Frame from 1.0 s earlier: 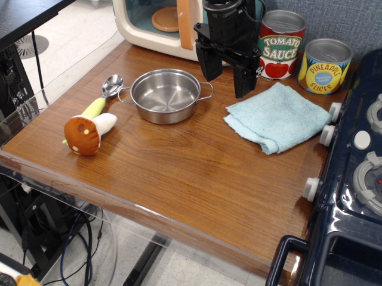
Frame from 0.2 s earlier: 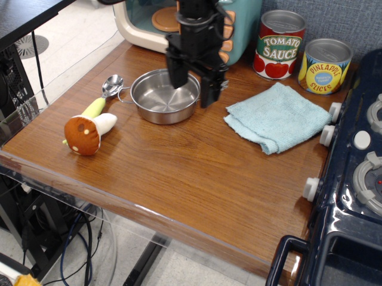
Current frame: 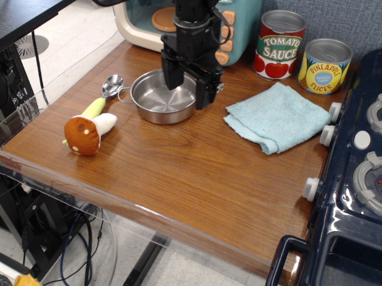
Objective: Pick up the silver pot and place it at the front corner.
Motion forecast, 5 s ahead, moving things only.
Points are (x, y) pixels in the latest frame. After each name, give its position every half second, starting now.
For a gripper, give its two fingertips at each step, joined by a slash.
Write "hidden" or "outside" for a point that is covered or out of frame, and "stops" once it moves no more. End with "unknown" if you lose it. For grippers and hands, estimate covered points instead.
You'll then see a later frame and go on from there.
silver pot: (166, 97) (166, 97) (166, 97) (158, 92) (154, 88) (163, 78) (173, 84) (184, 131) (195, 178) (207, 178) (208, 180)
black robot gripper: (174, 88)/(203, 107) (159, 84)/(188, 104) (165, 101)/(188, 118) (171, 109)/(180, 118) (171, 102)/(179, 110) (182, 88)/(191, 96) (189, 99)/(198, 108) (194, 153)/(201, 163) (198, 207)/(205, 218) (210, 206)/(216, 220) (212, 206)/(223, 229)

